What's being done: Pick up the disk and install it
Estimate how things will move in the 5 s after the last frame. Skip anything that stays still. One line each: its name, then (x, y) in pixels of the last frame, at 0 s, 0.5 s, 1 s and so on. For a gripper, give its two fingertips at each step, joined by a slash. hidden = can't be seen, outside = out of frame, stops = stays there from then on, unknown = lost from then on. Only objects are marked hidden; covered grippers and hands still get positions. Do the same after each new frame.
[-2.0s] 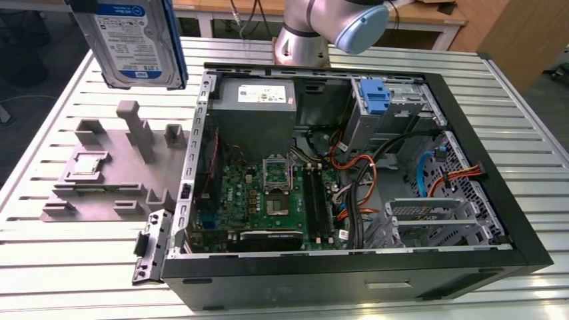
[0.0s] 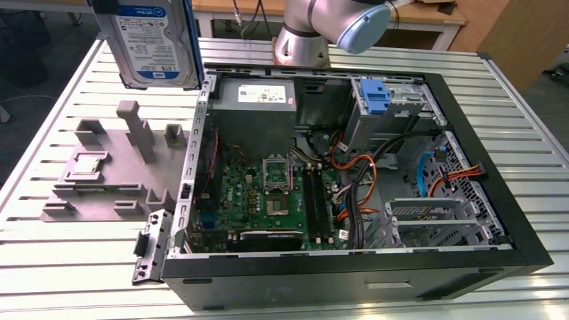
hard disk in blue caddy: (148, 36) (152, 36) (156, 36) (161, 36) (166, 36) (167, 36) (170, 36) (174, 37) (179, 37) (184, 37) (189, 38)
gripper: (117, 3)/(109, 14) (122, 4)/(114, 14) (127, 4)/(120, 15) (133, 4)/(126, 15) (137, 4)/(130, 15) (137, 4)/(131, 15) (140, 5)/(134, 15) (145, 5)/(139, 15) (151, 5)/(145, 16) (156, 5)/(150, 16) (161, 6)/(156, 16)

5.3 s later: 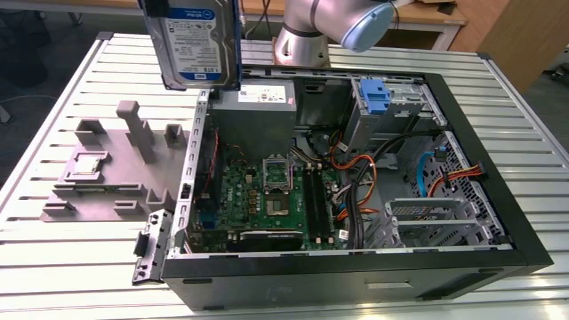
hard disk in blue caddy: (192, 38) (196, 38) (198, 39) (198, 41) (201, 41) (206, 42) (211, 44) (214, 45) (218, 46) (222, 48) (228, 49)
gripper: (165, 6)/(159, 17) (169, 6)/(164, 17) (171, 7)/(166, 18) (170, 9)/(165, 20) (174, 10)/(168, 21) (180, 11)/(175, 22) (185, 12)/(181, 23) (186, 15)/(181, 26) (189, 15)/(185, 27) (196, 16)/(192, 27) (202, 17)/(198, 29)

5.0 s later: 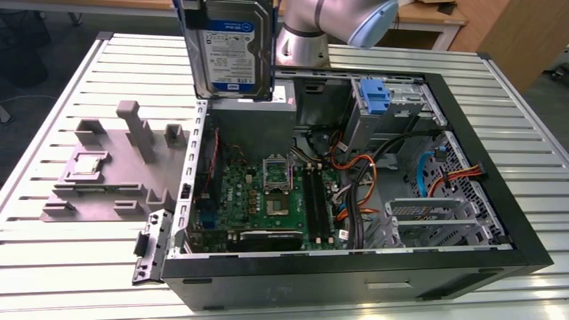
hard disk in blue caddy: (228, 49) (231, 51) (235, 52) (238, 53) (241, 53) (244, 53) (247, 53) (250, 53) (252, 53) (254, 53) (257, 53)
gripper: (202, 17)/(198, 29) (206, 19)/(203, 31) (208, 20)/(205, 32) (212, 21)/(209, 33) (216, 21)/(213, 33) (219, 21)/(216, 33) (222, 21)/(219, 33) (224, 21)/(221, 34) (226, 22)/(223, 34) (229, 22)/(226, 34) (231, 22)/(229, 34)

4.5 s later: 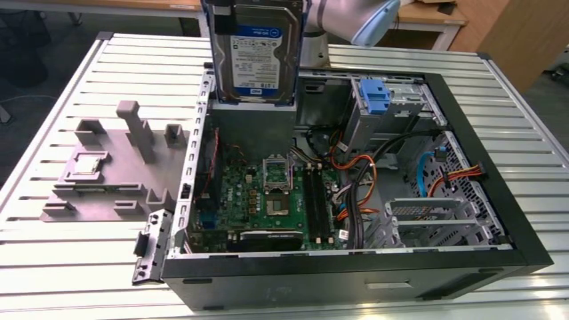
hard disk in blue caddy: (254, 53) (257, 53) (260, 53) (263, 54) (266, 54) (269, 54) (272, 54) (275, 54) (279, 54) (284, 54) (288, 54)
gripper: (229, 22)/(226, 34) (231, 22)/(229, 34) (234, 22)/(232, 34) (237, 22)/(235, 34) (241, 22)/(239, 34) (243, 22)/(242, 35) (246, 23)/(244, 35) (249, 23)/(247, 35) (253, 23)/(251, 35) (258, 23)/(256, 35) (263, 24)/(262, 36)

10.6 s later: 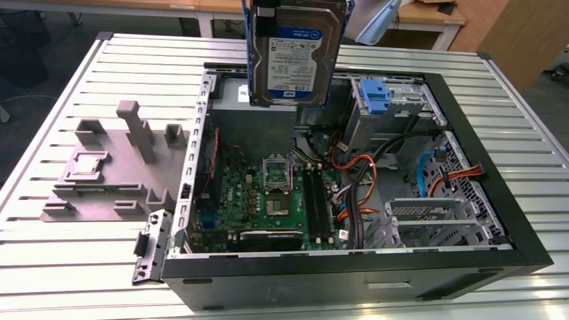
hard disk in blue caddy: (293, 55) (293, 54) (294, 56) (294, 58) (295, 59) (296, 61) (297, 63) (297, 64) stops
gripper: (266, 23)/(265, 35) (266, 22)/(265, 35) (266, 24)/(266, 36) (267, 26)/(266, 38) (267, 28)/(266, 40) (267, 30)/(266, 43) (268, 32)/(267, 45) (268, 34)/(267, 48) stops

